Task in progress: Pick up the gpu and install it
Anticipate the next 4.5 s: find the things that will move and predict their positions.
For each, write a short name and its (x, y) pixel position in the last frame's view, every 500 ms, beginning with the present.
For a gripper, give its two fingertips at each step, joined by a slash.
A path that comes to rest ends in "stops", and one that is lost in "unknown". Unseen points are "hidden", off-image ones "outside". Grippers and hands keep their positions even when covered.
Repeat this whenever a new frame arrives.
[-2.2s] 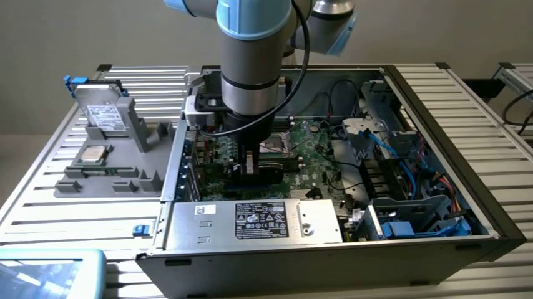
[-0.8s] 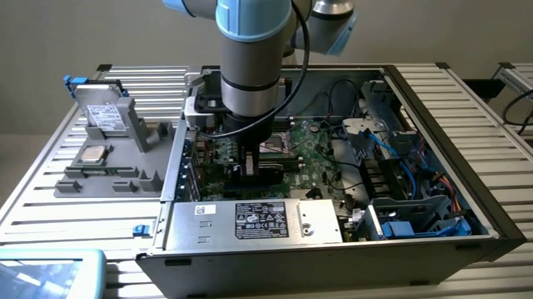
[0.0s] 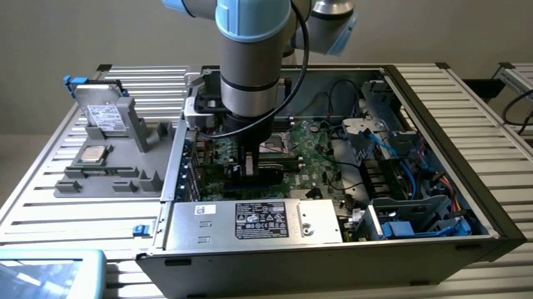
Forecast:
gripper: (245, 173)/(245, 181) (245, 173)/(245, 181) (245, 173)/(245, 181) (245, 173)/(245, 181) (245, 173)/(245, 181) (245, 173)/(245, 182) (245, 173)/(245, 182) (244, 173)/(245, 182) (245, 169)/(246, 183) (245, 161)/(245, 176)

